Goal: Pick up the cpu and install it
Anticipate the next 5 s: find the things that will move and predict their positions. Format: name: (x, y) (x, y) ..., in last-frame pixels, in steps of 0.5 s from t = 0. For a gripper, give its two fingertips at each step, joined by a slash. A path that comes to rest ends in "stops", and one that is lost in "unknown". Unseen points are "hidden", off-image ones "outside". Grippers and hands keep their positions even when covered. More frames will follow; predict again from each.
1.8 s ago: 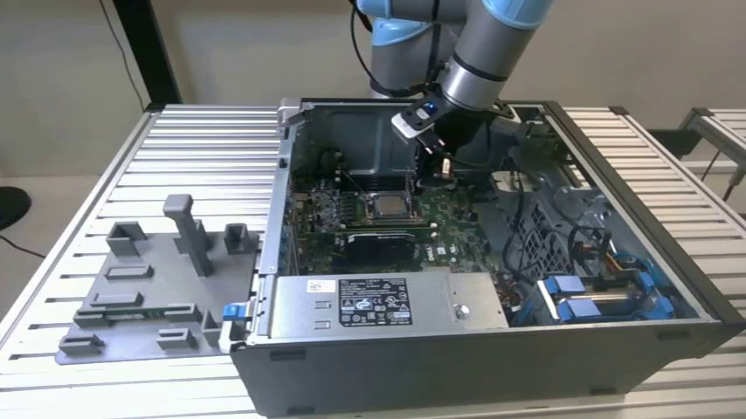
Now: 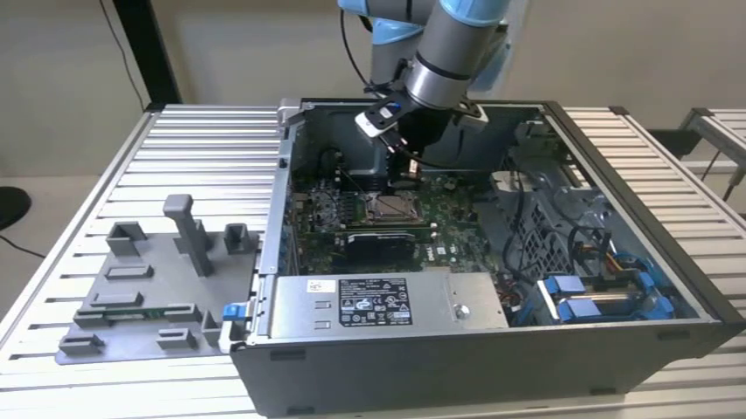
gripper: (386, 193)/(386, 193) (375, 190)/(375, 190) (365, 187)/(365, 187) (361, 187)/(361, 187) (360, 188)/(360, 188) (356, 188)/(356, 188) (349, 189)/(349, 189) (342, 190)/(342, 190) (337, 192)/(337, 192) stops

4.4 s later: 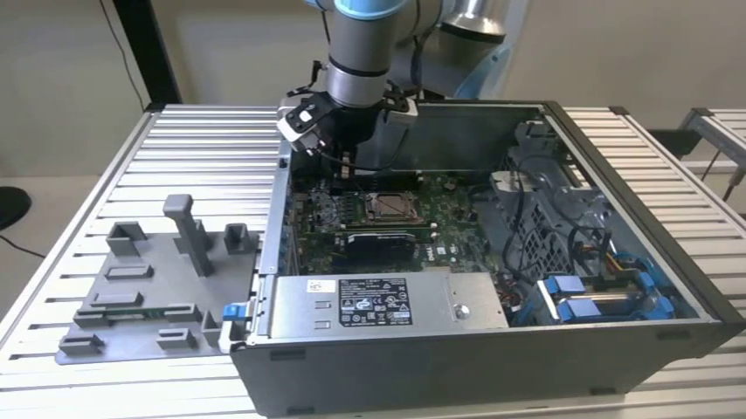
thin metal CPU socket lever: (353, 183) (353, 183) (353, 183) (353, 183) (353, 183) (354, 183) (354, 183) (359, 182) (366, 180) (373, 179) (377, 179)
gripper: (334, 193)/(334, 193) (334, 193)/(334, 193) (334, 189)/(334, 189) (332, 187)/(332, 187) (332, 186)/(332, 186) (331, 183)/(331, 183) (330, 181)/(330, 181) (330, 178)/(330, 178) stops

